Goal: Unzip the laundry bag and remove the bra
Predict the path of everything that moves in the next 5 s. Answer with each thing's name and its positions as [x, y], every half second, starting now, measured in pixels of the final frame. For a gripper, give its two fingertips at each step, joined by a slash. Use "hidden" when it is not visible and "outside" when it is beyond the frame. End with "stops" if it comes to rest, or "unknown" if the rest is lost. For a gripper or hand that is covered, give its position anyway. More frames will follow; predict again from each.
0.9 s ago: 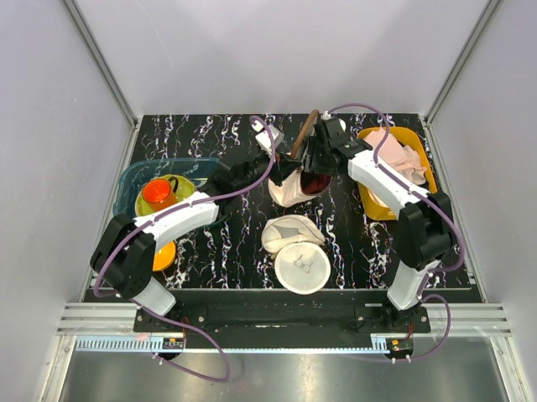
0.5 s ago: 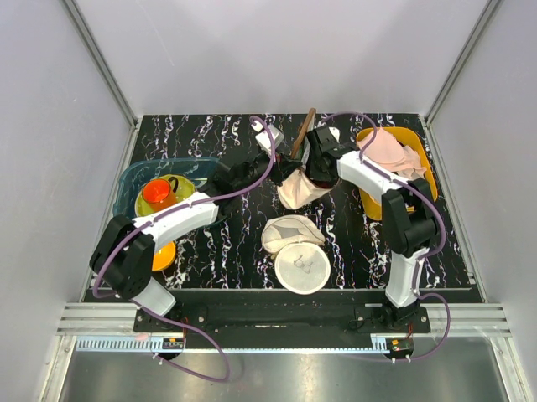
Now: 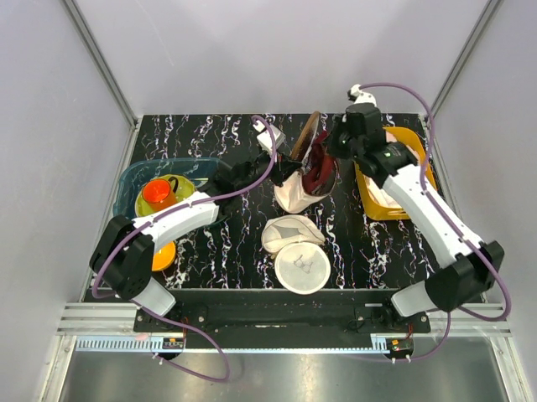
beige laundry bag with brown trim: [304, 170] [300, 172] [299, 172] [296, 174] [295, 174] [294, 174] [292, 175] [291, 176] [295, 177] [291, 167] [273, 176]
dark red bra: [319, 165] [350, 128] [402, 127] [390, 168] [391, 171] [400, 178] [402, 182] [395, 185] stops
pale pink garment: [393, 153] [390, 156] [389, 154] [386, 149] [384, 147] [385, 147] [386, 147] stops
robot's left gripper: [301, 163]/[302, 163] [299, 164]/[299, 165] [297, 164]/[297, 164] [297, 167]/[297, 167] [297, 168]/[297, 168] [297, 169]/[297, 169] [296, 171]/[296, 171] [295, 172]/[296, 173] [293, 171]/[294, 172] [286, 156]/[287, 156] [260, 141]/[286, 147]
robot's right gripper: [325, 143]/[325, 143] [374, 101]/[374, 101] [435, 105]/[435, 105] [406, 185]/[406, 185] [420, 173]/[425, 179] [406, 155]/[411, 160] [406, 166]/[409, 169] [389, 189]/[392, 192] [392, 157]/[406, 175] [368, 145]/[392, 162] [351, 157]/[378, 171]

